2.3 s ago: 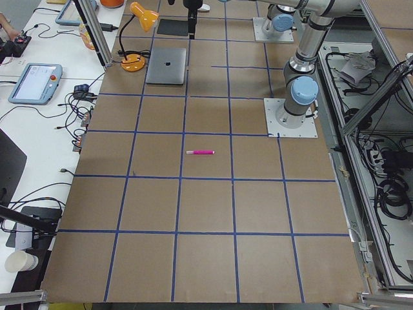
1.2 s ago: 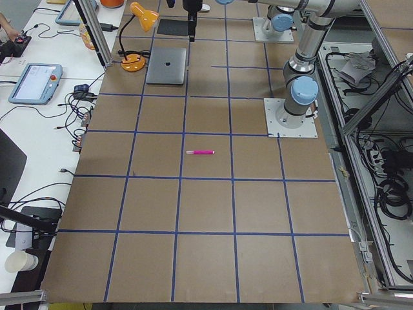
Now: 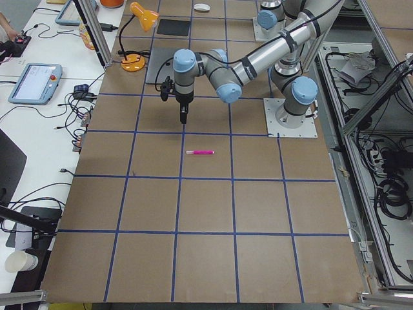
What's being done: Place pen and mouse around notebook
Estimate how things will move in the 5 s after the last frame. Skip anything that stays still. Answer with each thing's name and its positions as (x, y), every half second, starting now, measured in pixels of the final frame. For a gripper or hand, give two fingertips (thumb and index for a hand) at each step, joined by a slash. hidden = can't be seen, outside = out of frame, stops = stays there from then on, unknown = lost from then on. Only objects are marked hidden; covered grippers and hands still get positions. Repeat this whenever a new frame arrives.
pink pen: (200, 152) (200, 152) (200, 152) (200, 149) (199, 140) (198, 130) (199, 110) (203, 82) (207, 66) stops
right gripper: (183, 124)/(183, 120) (185, 135)/(186, 131) (187, 146)/(188, 142) (189, 152)/(189, 149) (189, 144)/(188, 141) (189, 136)/(187, 133) (191, 118)/(188, 115) (197, 91)/(194, 90) (205, 75)/(201, 74) (208, 73)/(202, 72) (210, 70)/(203, 69)
human hand: (19, 35)/(17, 40) (19, 35)/(17, 40) (19, 35)/(17, 40) (19, 35)/(17, 40) (19, 35)/(17, 40) (19, 35)/(17, 40) (19, 35)/(17, 40) (19, 35)/(17, 40) (20, 32)/(18, 36) (22, 21)/(24, 23) (23, 11)/(30, 9)

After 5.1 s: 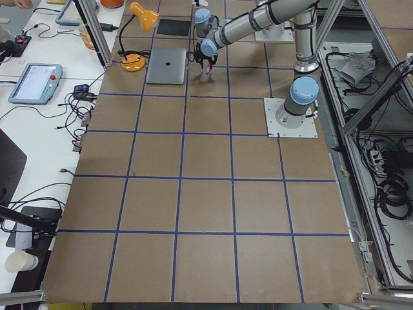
white computer mouse: (201, 3) hidden hidden hidden hidden (171, 23) stops
right gripper: (211, 69)/(203, 68) (200, 60)/(194, 59) (189, 51)/(186, 49) (184, 46)/(183, 43) (186, 44)/(186, 41) (188, 42)/(188, 39) stops
left gripper: (197, 6)/(197, 1) (189, 9)/(189, 5) (180, 13)/(180, 9) (174, 17)/(174, 12) (170, 22)/(170, 17) (167, 26)/(167, 21) (168, 27)/(168, 22) (166, 23)/(166, 18) outside outside outside
human hand: (24, 8)/(32, 6) (22, 19)/(25, 20) (20, 30)/(19, 34) (19, 35)/(16, 40) (19, 35)/(17, 40) (19, 35)/(17, 40) (19, 35)/(17, 40) (19, 35)/(17, 40) (20, 34)/(17, 39) stops

